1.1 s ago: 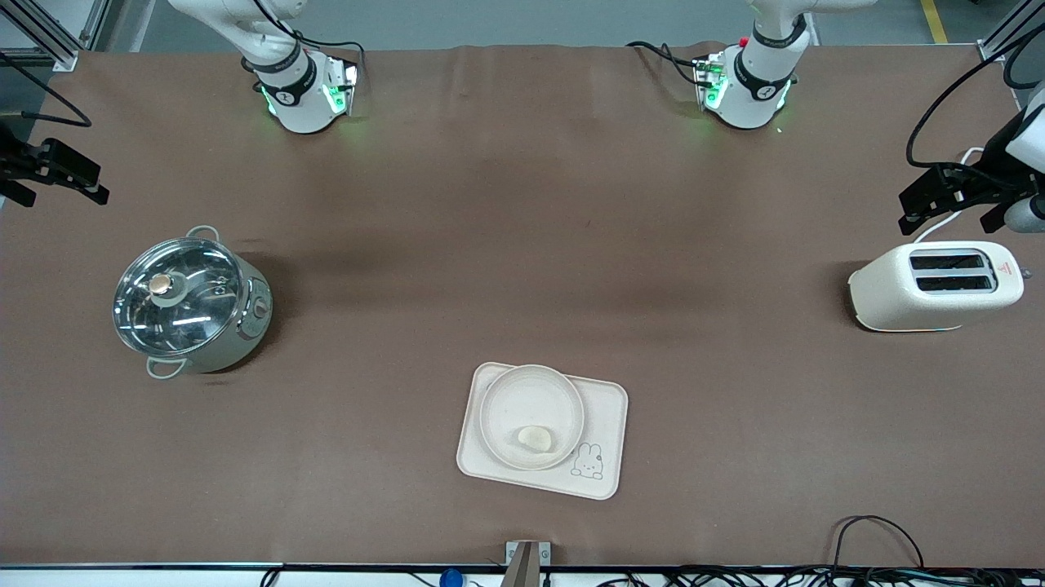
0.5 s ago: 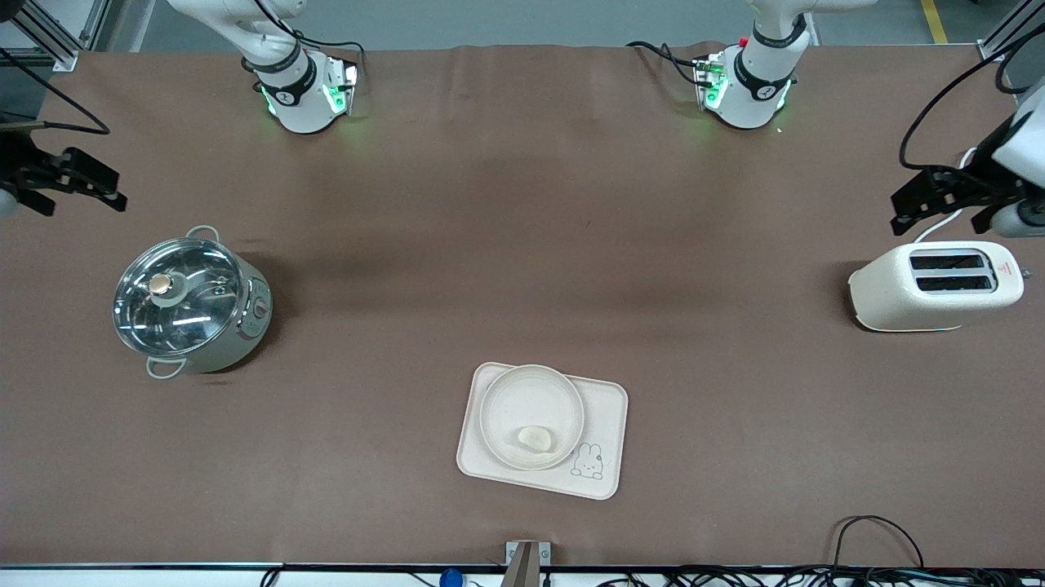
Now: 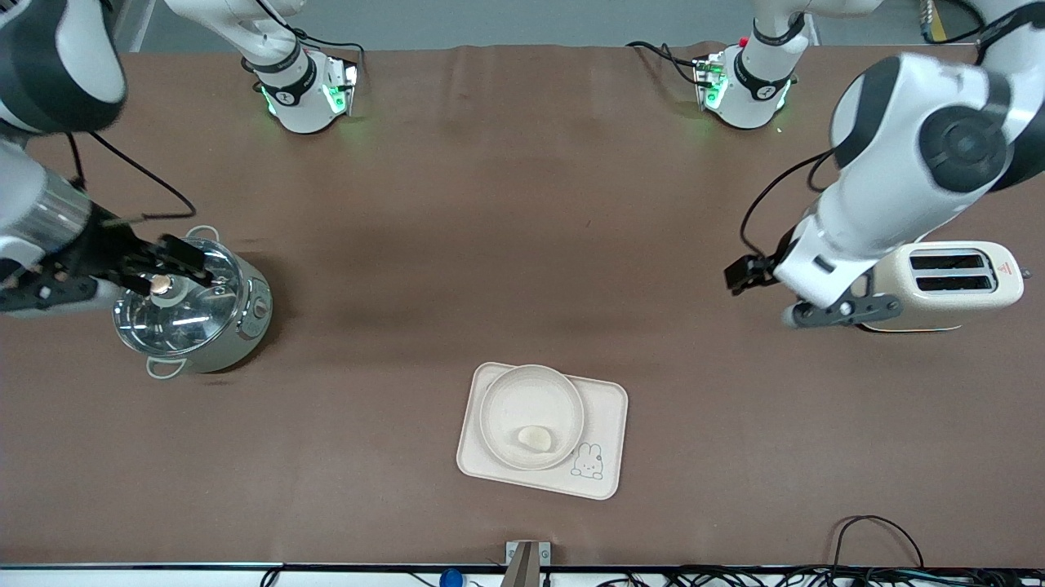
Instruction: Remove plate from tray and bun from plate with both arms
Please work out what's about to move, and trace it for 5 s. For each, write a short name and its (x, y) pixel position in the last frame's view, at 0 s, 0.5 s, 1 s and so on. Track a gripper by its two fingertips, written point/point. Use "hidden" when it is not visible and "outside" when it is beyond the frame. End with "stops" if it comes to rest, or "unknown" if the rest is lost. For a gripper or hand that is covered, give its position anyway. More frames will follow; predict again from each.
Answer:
cream round plate: (531, 417) (531, 417) (531, 417) (531, 417) (531, 416) (532, 413) (531, 366) (536, 311) (549, 289) (551, 298) (550, 301)
small white bun: (536, 439) (536, 439) (536, 439) (536, 439) (537, 439) (541, 439) (544, 389) (551, 331) (564, 308) (564, 318) (563, 323)
robot's left gripper: (736, 290)/(794, 285) (705, 330)/(756, 319) (687, 329)/(737, 316) (688, 329)/(739, 316) (688, 329)/(738, 316) (688, 329)/(738, 316) (687, 329)/(738, 317) (687, 330)/(737, 317) (653, 318)/(703, 305) (584, 295)/(633, 288) (564, 308)/(611, 306)
robot's right gripper: (152, 289)/(208, 281) (313, 347)/(359, 349) (432, 387)/(470, 398) (467, 407)/(495, 418) (482, 415)/(489, 417) (483, 417)/(485, 417) (484, 387)/(485, 386) (484, 317)/(486, 316) (508, 298)/(509, 297) (499, 318)/(509, 314) (459, 326)/(498, 316)

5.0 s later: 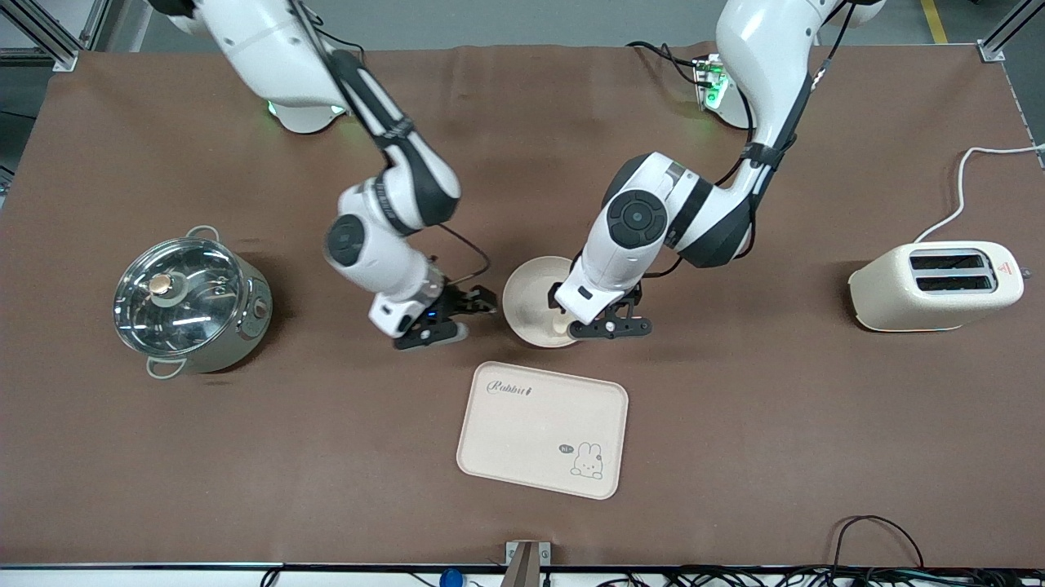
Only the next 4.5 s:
small white bun: (563, 323) hidden hidden hidden hidden hidden hidden (747, 368) stops
robot's left gripper: (563, 309)/(610, 307) (537, 313)/(580, 314) (538, 314)/(574, 315) (553, 318)/(564, 318) (633, 324)/(639, 324) (703, 322)/(718, 323) (710, 341)/(753, 343) (736, 339)/(784, 340) (812, 308)/(872, 308) (867, 233)/(938, 231)
robot's right gripper: (452, 325)/(492, 315) (254, 310)/(304, 303) (67, 212)/(128, 211) (35, 173)/(102, 172) stops

